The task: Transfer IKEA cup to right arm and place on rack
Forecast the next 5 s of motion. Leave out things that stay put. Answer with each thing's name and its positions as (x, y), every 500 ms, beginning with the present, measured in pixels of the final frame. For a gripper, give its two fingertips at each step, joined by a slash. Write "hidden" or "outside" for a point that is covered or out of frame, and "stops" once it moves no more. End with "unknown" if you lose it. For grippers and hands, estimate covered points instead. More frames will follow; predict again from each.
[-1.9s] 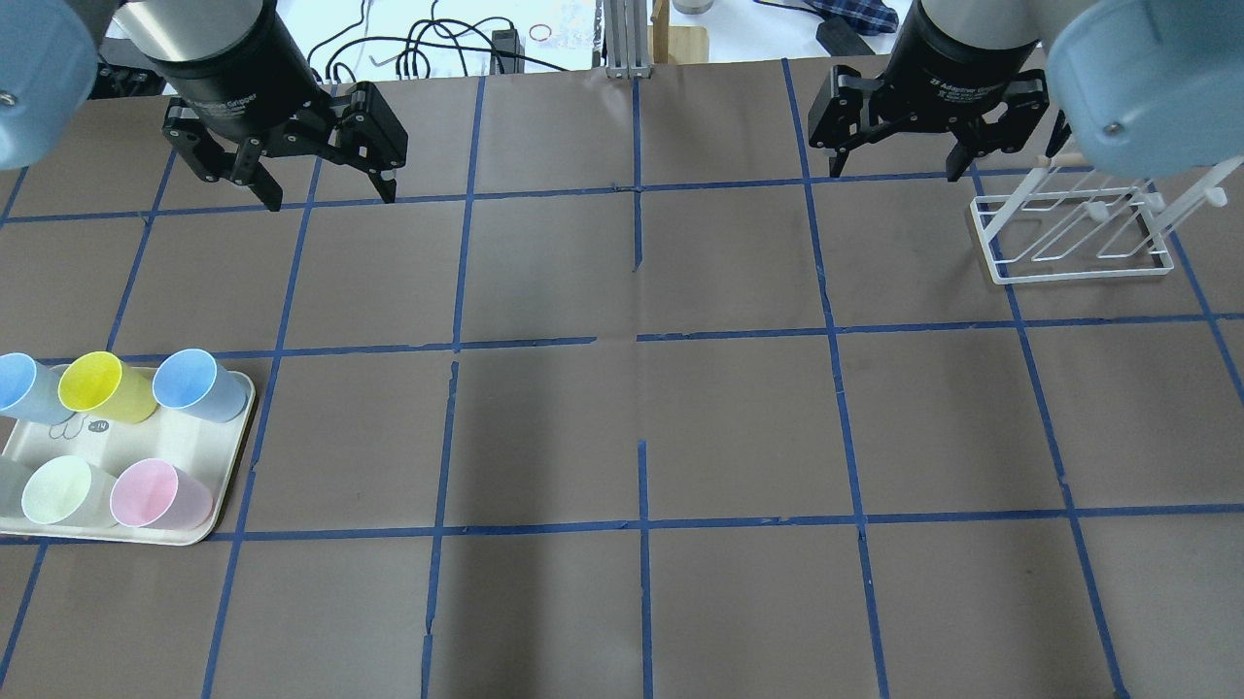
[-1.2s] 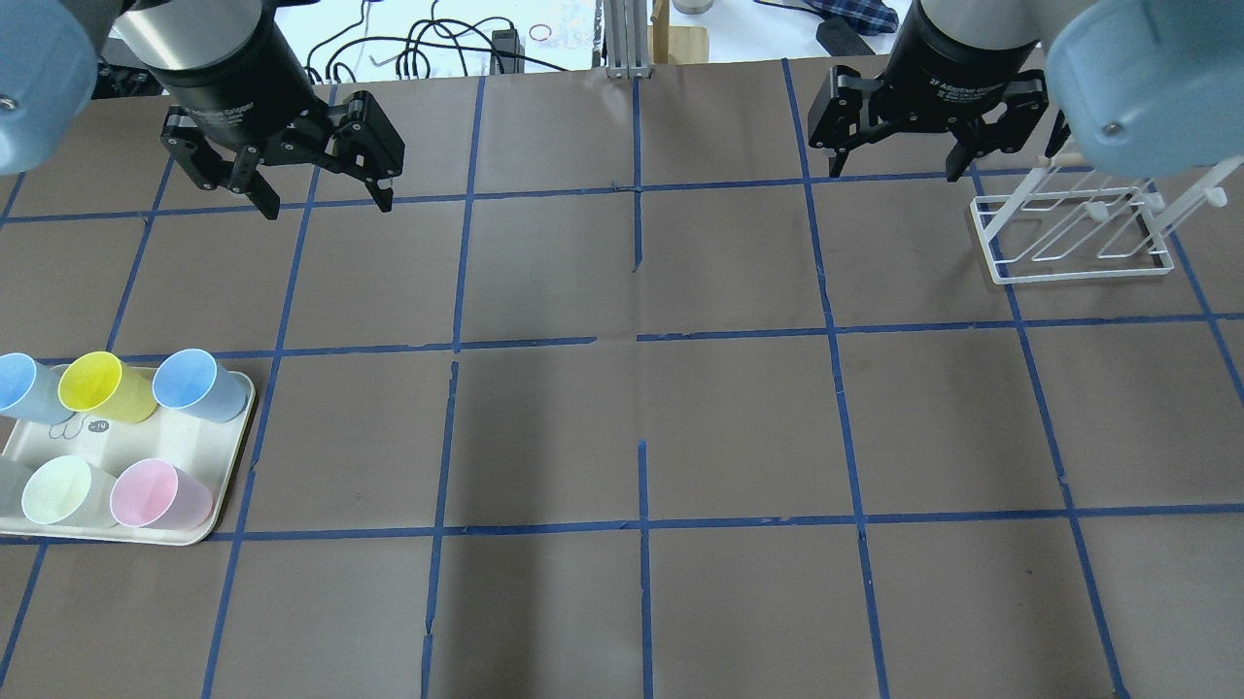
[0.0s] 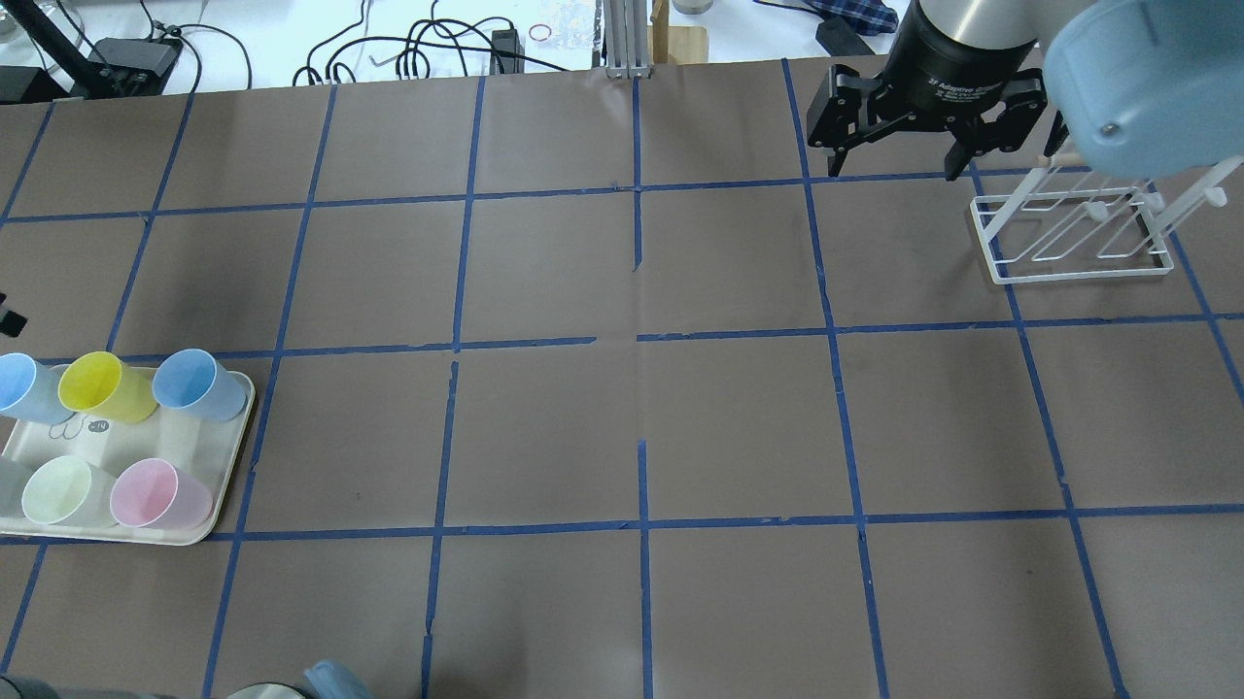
pale grey cup: (2, 487) (2, 487) (2, 487) (2, 487) (2, 487) hidden hidden hidden hidden (56, 317) (260, 244)
robot's left gripper: outside outside outside outside outside outside outside outside outside outside (244, 266)/(244, 264)
robot's right gripper: (835, 168)/(941, 174) (835, 168)/(942, 174) (836, 169)/(943, 175) (837, 168)/(944, 173) (836, 167)/(944, 173) (837, 167)/(944, 173) (836, 168)/(944, 174) (837, 166)/(944, 172) (838, 167)/(945, 172) (843, 162)/(950, 168) (871, 171)/(981, 190)

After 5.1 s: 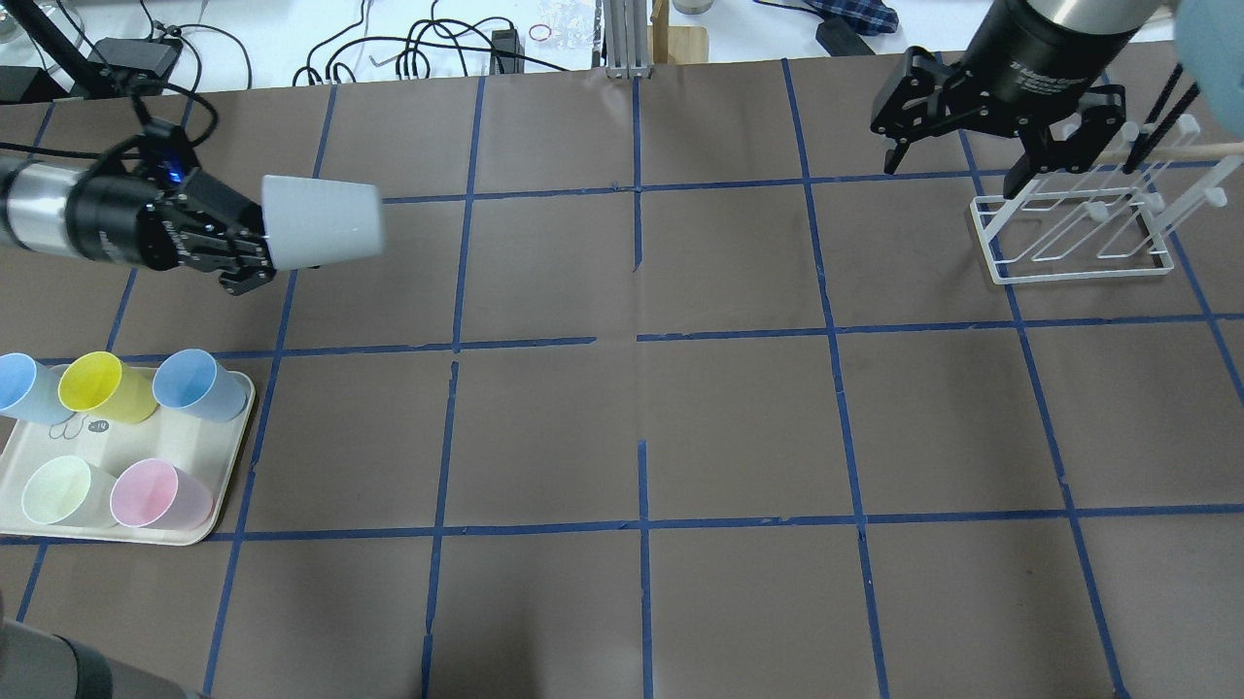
pale grey cup: (323, 221) (452, 220) (562, 214) (670, 208) (713, 205) (724, 204) (727, 203) (724, 199) (734, 189) (790, 178) (865, 194)
robot's left gripper: (313, 255)/(312, 252) (536, 271)/(536, 268) (660, 265)/(660, 262) (696, 246)/(696, 243) (717, 243)/(717, 240) (722, 242)/(722, 239) (723, 242)/(723, 239) (722, 243)/(723, 237) (718, 254)/(719, 222) (653, 255)/(649, 183) (522, 258)/(505, 179)
robot's right gripper: (890, 168)/(998, 192) (902, 176)/(980, 241) (818, 191)/(865, 286) (789, 188)/(822, 281) (723, 174)/(755, 268) (710, 159)/(743, 256) (712, 151)/(745, 245) (712, 159)/(738, 233) (719, 155)/(743, 225) (781, 138)/(808, 205) (850, 158)/(891, 215)

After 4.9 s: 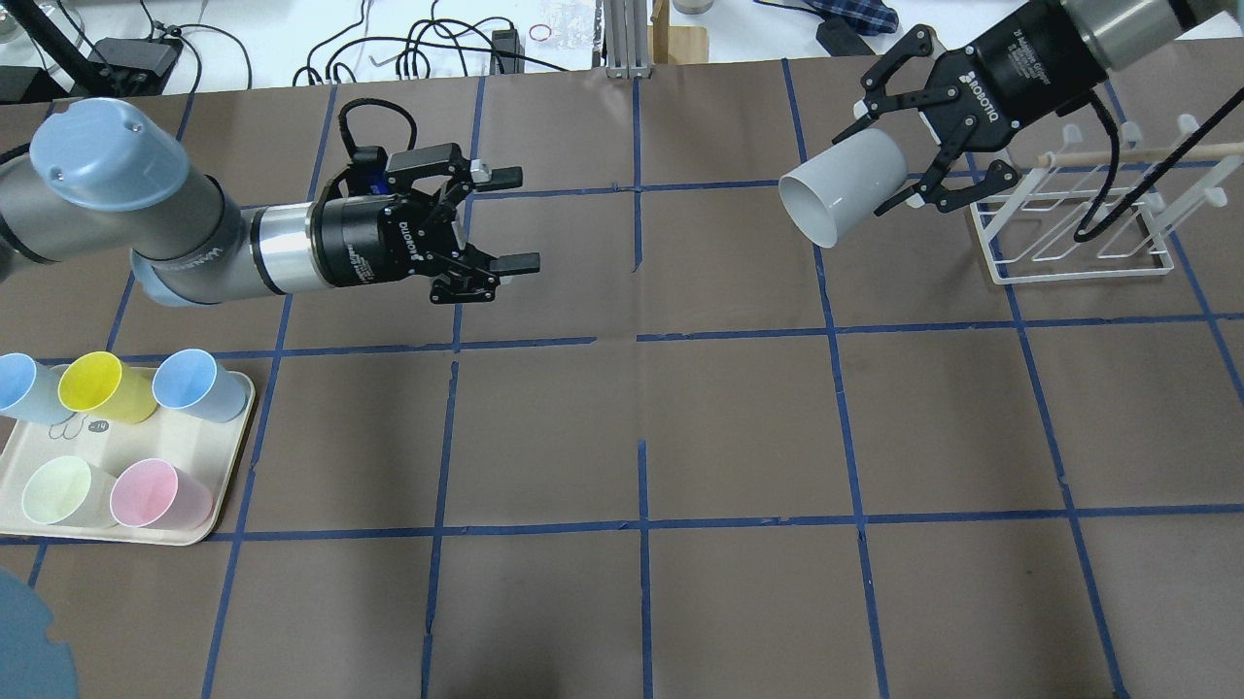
pale grey cup: (842, 186) (920, 213) (984, 216) (1044, 207) (1086, 190) (1120, 170) (1128, 172) (1114, 183) (1100, 193) (1085, 204) (1080, 215)
robot's left gripper: (549, 256)/(535, 178) (502, 260)/(488, 182) (509, 257)/(513, 180) (525, 277)/(559, 210) (469, 256)/(531, 214) (368, 205)/(460, 190) (294, 184)/(399, 177) (266, 198)/(374, 193) (241, 191)/(352, 185) (259, 207)/(364, 201) (255, 210)/(358, 202)
robot's right gripper: (829, 148)/(864, 210) (896, 178)/(949, 222) (957, 191)/(1019, 215) (996, 178)/(1062, 187) (1074, 172)/(1142, 182) (1089, 139)/(1156, 150) (1089, 145)/(1153, 156) (1078, 159)/(1140, 169) (1074, 159)/(1135, 170) (1065, 154)/(1139, 167) (1070, 145)/(1161, 161)

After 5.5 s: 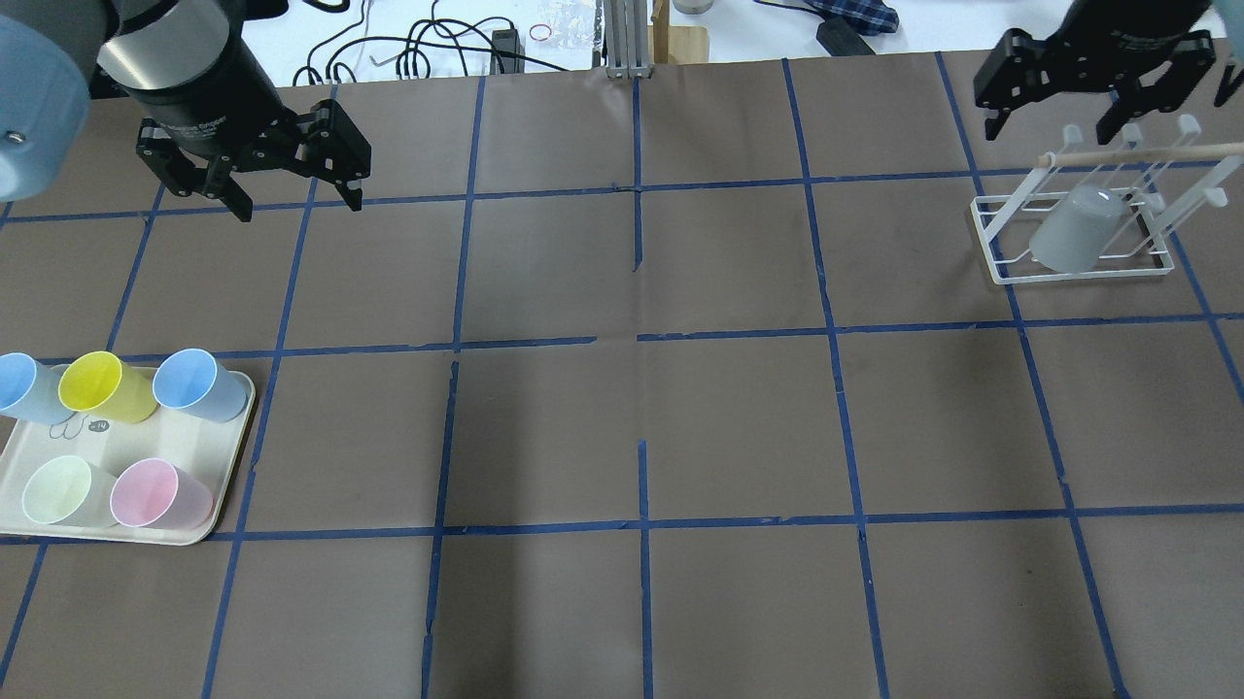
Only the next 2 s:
robot's right gripper: (989, 136)/(1091, 142) (851, 171)/(955, 174) (820, 193)/(928, 198) (824, 207)/(933, 210) (831, 185)/(939, 184)

